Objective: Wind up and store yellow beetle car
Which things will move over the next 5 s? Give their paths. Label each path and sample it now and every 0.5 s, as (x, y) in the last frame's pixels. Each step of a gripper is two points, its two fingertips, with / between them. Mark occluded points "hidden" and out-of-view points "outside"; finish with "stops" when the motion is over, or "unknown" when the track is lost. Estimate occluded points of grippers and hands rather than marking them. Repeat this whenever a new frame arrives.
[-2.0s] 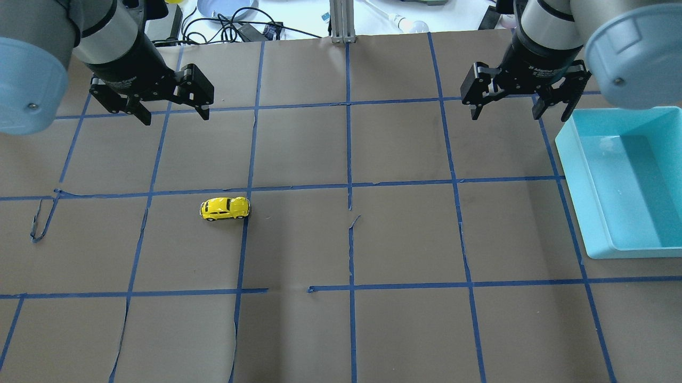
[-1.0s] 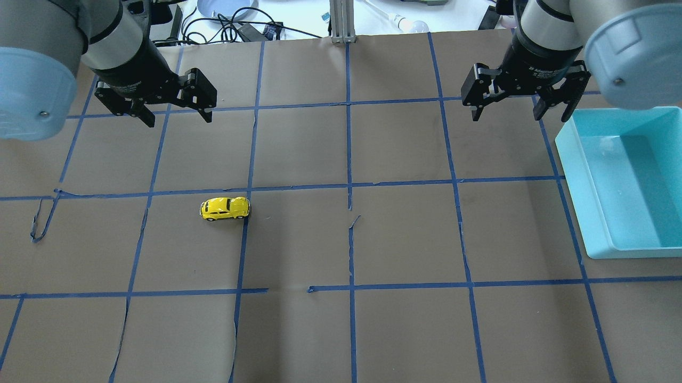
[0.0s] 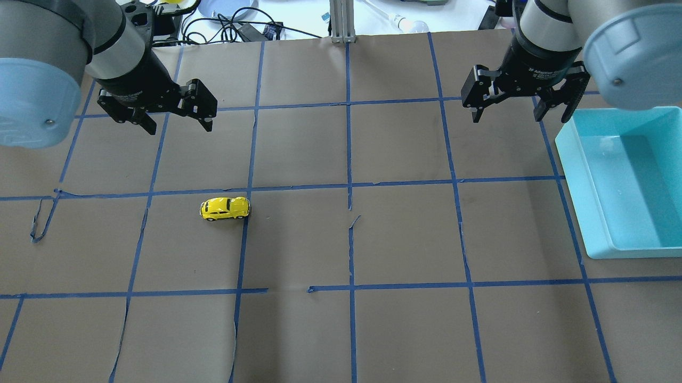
robot's left gripper: (157, 130)/(208, 126) (157, 130)/(208, 126) (158, 130)/(209, 127) (159, 130)/(210, 127) (159, 130)/(210, 126) (160, 130)/(210, 130) (171, 140)/(212, 156) (195, 168)/(214, 198) (218, 184)/(224, 215) (225, 184)/(225, 212) (226, 189)/(225, 214)

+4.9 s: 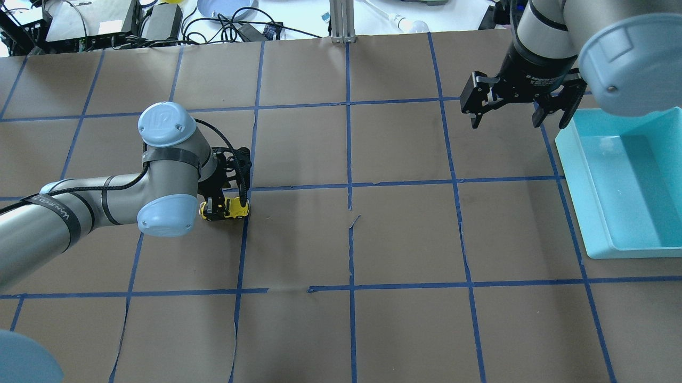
yellow toy beetle car: (225, 209) (225, 208) (224, 203) (222, 202) (211, 202) (198, 203) (195, 204) (192, 205) (187, 207) (179, 210) (204, 206)
robot's left gripper: (225, 188)/(225, 213) (226, 190)/(225, 214) (226, 194)/(225, 211) (225, 193)/(224, 209) (211, 194)/(211, 210) (199, 196)/(198, 211) (194, 197)/(193, 213) (193, 197)/(192, 213) (190, 199)/(189, 215) (181, 203)/(179, 219) (177, 194)/(174, 224)

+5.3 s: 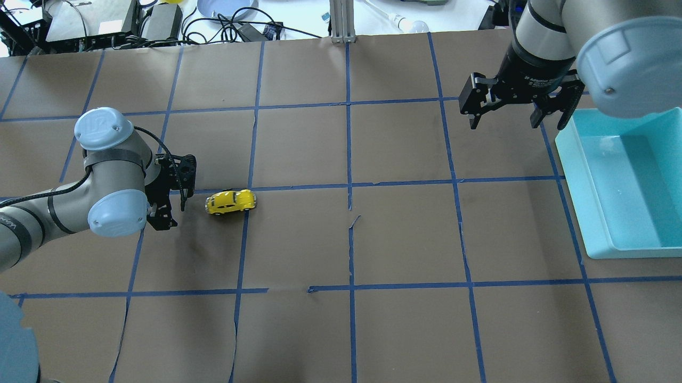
yellow toy beetle car: (231, 202) (350, 184) (466, 165) (525, 156) (535, 154) stops
robot's left gripper: (176, 190)/(173, 224) (175, 188)/(173, 221) (180, 165)/(183, 199) (180, 124)/(201, 153) (168, 119)/(207, 133) (146, 114)/(196, 112) (128, 119)/(181, 112) stops
robot's right gripper: (475, 124)/(530, 123) (474, 124)/(529, 123) (475, 125)/(531, 123) (476, 126)/(532, 124) (477, 128)/(531, 124) (480, 122)/(526, 103) (523, 139)/(545, 106) (539, 142)/(542, 107) (536, 147)/(534, 115) (534, 158)/(530, 127) (535, 164)/(529, 135)

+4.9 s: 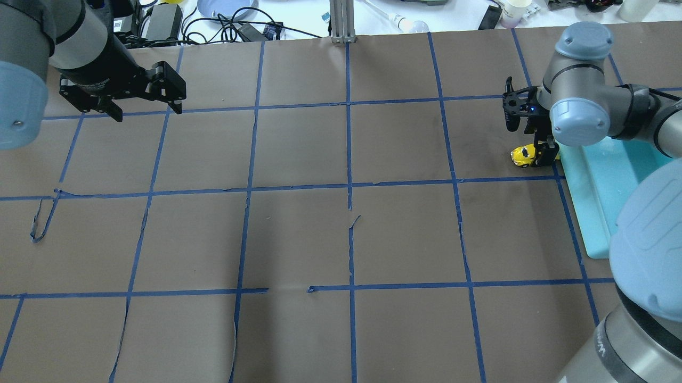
yellow toy beetle car: (535, 154) (535, 154) (528, 144) (542, 129) (585, 110) (634, 152) (640, 179) (633, 187) (626, 194) stops
robot's right gripper: (535, 163)/(529, 133) (534, 165)/(528, 140) (529, 156)/(525, 141) (523, 129)/(519, 112) (578, 115)/(572, 98) (637, 156)/(628, 140) (641, 183)/(633, 167) (635, 191)/(626, 171) (651, 181)/(643, 146) (634, 163)/(658, 132) (559, 143)/(604, 131)

